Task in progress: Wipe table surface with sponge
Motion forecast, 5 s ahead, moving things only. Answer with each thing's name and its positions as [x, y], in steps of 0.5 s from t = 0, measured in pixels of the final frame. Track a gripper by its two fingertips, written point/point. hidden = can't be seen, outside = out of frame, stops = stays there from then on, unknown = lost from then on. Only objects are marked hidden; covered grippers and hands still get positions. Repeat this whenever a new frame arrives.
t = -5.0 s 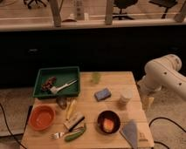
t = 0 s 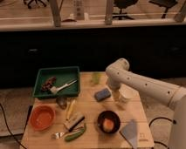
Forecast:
robot's right gripper: [116, 101]/[107, 86] [114, 101]/[105, 86] [113, 102]/[104, 87] [112, 103]/[104, 88] [112, 103]/[103, 89] stops

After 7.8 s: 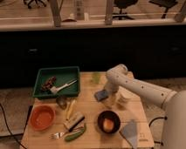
blue sponge: [103, 95] [103, 95] [103, 95] [103, 95] [102, 95] [103, 96] [103, 96] [103, 94] [99, 96] [101, 99] [102, 97]
robot's right gripper: [111, 105]/[104, 90] [112, 105]/[104, 90] [112, 105]/[104, 90] [111, 104]/[103, 90] [109, 103]/[101, 91] [106, 99]/[103, 96] [106, 97]/[105, 96] [105, 94]/[105, 93] [100, 95]/[99, 94] [103, 100]/[102, 99] [105, 95]/[104, 94]

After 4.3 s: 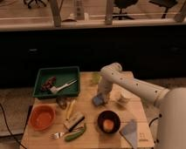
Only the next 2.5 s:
blue sponge: [100, 99] [104, 99] [101, 92] stops
robot's right gripper: [101, 98]/[100, 97] [105, 98]/[104, 97] [102, 91]/[101, 91] [97, 96]/[97, 96] [104, 96]/[104, 95] [101, 91]/[100, 91]

